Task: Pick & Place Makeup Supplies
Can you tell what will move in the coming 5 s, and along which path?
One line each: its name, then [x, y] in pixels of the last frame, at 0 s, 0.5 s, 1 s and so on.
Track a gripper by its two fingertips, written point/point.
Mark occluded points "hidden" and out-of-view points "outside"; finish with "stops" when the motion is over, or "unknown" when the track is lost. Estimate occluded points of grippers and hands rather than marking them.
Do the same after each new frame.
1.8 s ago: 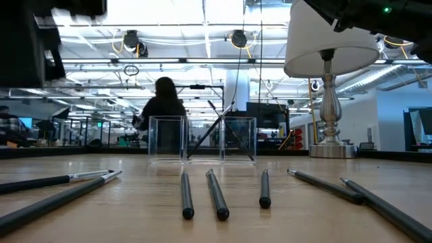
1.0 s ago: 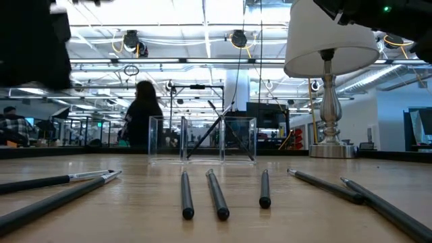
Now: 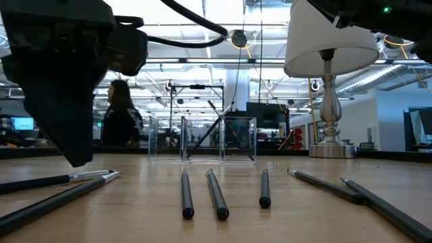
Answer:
black makeup brush with rounded bristles: [49, 181] [44, 180] [41, 179] [40, 179] [35, 177] [30, 176] [15, 176] stops
robot's left gripper: [78, 163]/[81, 158] [82, 174]/[88, 174] [53, 189]/[54, 195] [38, 190]/[26, 201] [23, 195]/[13, 201] outside [2, 177]/outside outside outside outside outside

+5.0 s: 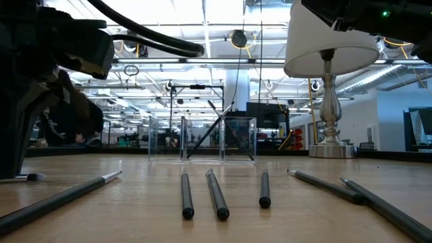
black makeup brush with rounded bristles: [15, 178] [13, 180] [23, 179] [33, 178] [36, 179] [35, 180] [35, 179] [33, 175] [42, 156] [122, 75] [188, 16]
robot's left gripper: outside outside [26, 176]/[26, 176] [45, 157]/[45, 157] [107, 153]/[103, 152] [89, 178]/[83, 178] [79, 209]/[78, 209] [86, 182]/[86, 182] [94, 154]/[94, 154] [165, 48]/[165, 48] outside

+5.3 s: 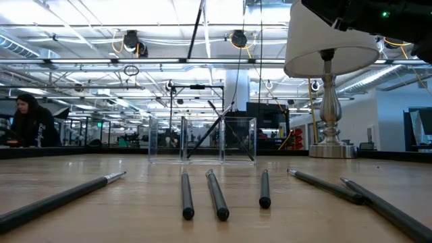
black makeup brush with rounded bristles: [199, 13] [184, 41] [170, 69] [165, 91] [175, 101] [177, 112] [179, 123] [180, 130] stops
robot's left gripper: outside [183, 21]/[183, 21] [166, 48]/[166, 48] [166, 52]/[166, 52] [180, 72]/[180, 72] [185, 86]/[186, 86] [183, 71]/[188, 71] outside [151, 22]/[151, 22] [161, 52]/[160, 50] [169, 107]/[168, 106]
robot's right gripper: outside/[304, 1] [303, 3]/[303, 4] [301, 12]/[302, 12] [301, 11]/[302, 12] [301, 10]/[302, 11] [303, 7]/[304, 7] [303, 6]/[304, 7] [303, 6]/[304, 7] [300, 0]/[300, 1] [301, 16]/[300, 16] [297, 13]/[297, 14]

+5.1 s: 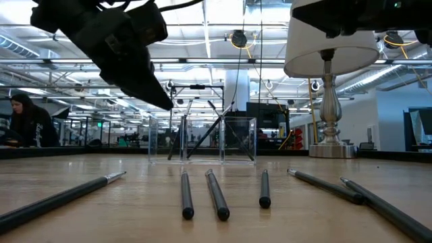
black makeup brush with angled bristles: [55, 200] [55, 200] [55, 200] [55, 200] [55, 200] [55, 200] [55, 200] [55, 201] [55, 198] [52, 184] [41, 181]
robot's left gripper: [173, 108]/[172, 107] [166, 99]/[165, 98] [155, 92]/[153, 90] [79, 90]/[79, 89] [120, 72]/[124, 60] [103, 147]/[112, 137] [104, 152]/[112, 147] [106, 152]/[121, 145] [97, 187]/[112, 188] [79, 190]/[79, 192] outside
robot's right gripper: [296, 13]/[296, 14] [290, 20]/[290, 20] [290, 15]/[290, 16] [291, 9]/[291, 9] outside outside [293, 4]/[293, 5] outside stops

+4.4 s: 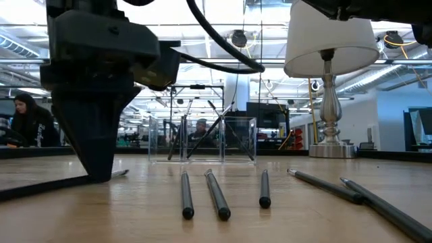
black makeup brush with angled bristles: [54, 185] [44, 182] [35, 179] [35, 179] [35, 179] [35, 179] [46, 166] [57, 153] [75, 127] [104, 83] [132, 38]
robot's left gripper: [83, 189]/[86, 192] [15, 194]/[12, 195] [2, 187]/outside [61, 153]/[53, 153] [100, 150]/[93, 149] [91, 162]/[83, 163] [71, 188]/[61, 191] [77, 186]/[76, 187] [167, 66]/[167, 66] outside outside

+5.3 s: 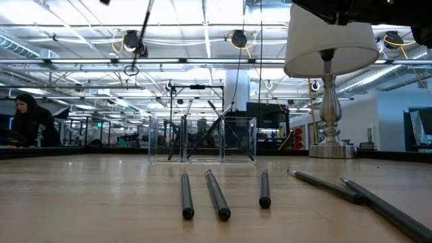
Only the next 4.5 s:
black makeup brush with angled bristles: [149, 11] [160, 51] [171, 90] [172, 112] [173, 124] [175, 129] stops
robot's left gripper: outside [169, 28]/[169, 28] [179, 61]/[179, 61] [182, 82]/[182, 82] [181, 82]/[184, 80] outside [168, 58]/[164, 46] [201, 109]/[199, 98] [190, 143]/[185, 135] [197, 141]/[197, 137]
robot's right gripper: outside/[295, 0] [295, 0]/[295, 1] [295, 1]/[295, 1] [295, 1]/[295, 1] [295, 2]/[295, 2] [294, 6]/[294, 6] [294, 6]/[294, 7] [292, 12]/[292, 13] [292, 12]/[292, 12] [293, 7]/[293, 7]

